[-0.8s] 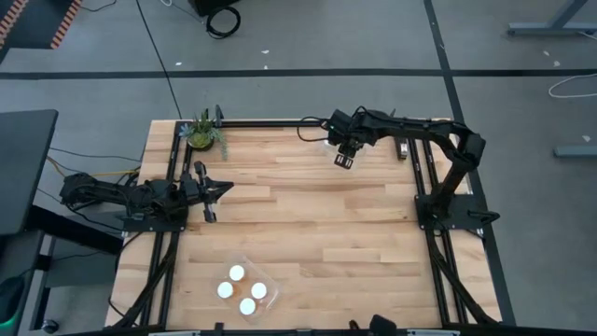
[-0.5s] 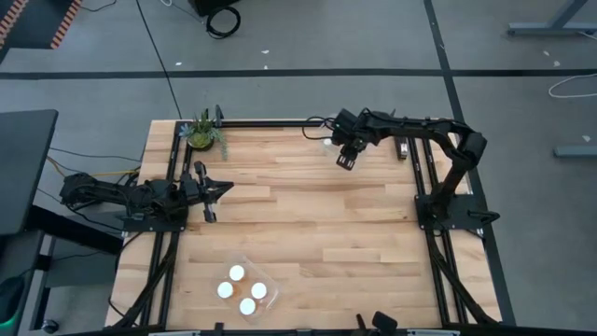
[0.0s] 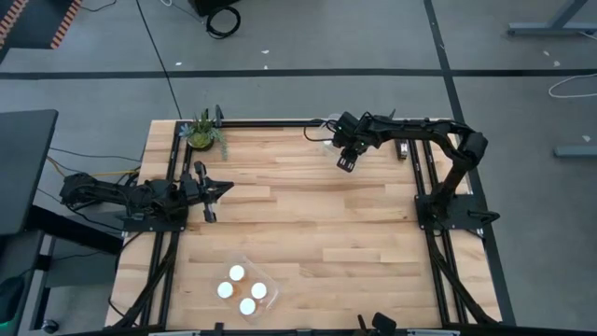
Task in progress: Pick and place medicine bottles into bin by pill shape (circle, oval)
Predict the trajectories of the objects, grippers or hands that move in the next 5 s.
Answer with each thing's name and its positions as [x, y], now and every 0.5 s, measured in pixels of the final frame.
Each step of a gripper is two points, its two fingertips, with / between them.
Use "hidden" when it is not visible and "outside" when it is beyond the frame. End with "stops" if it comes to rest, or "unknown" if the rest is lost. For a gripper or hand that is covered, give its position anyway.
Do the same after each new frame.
robot's right gripper: [344, 157]/[347, 151] [343, 158]/[347, 150] [339, 148]/[344, 137] [340, 149]/[347, 139] [352, 171]/[357, 161] [363, 180]/[366, 169] [367, 183]/[370, 172] stops

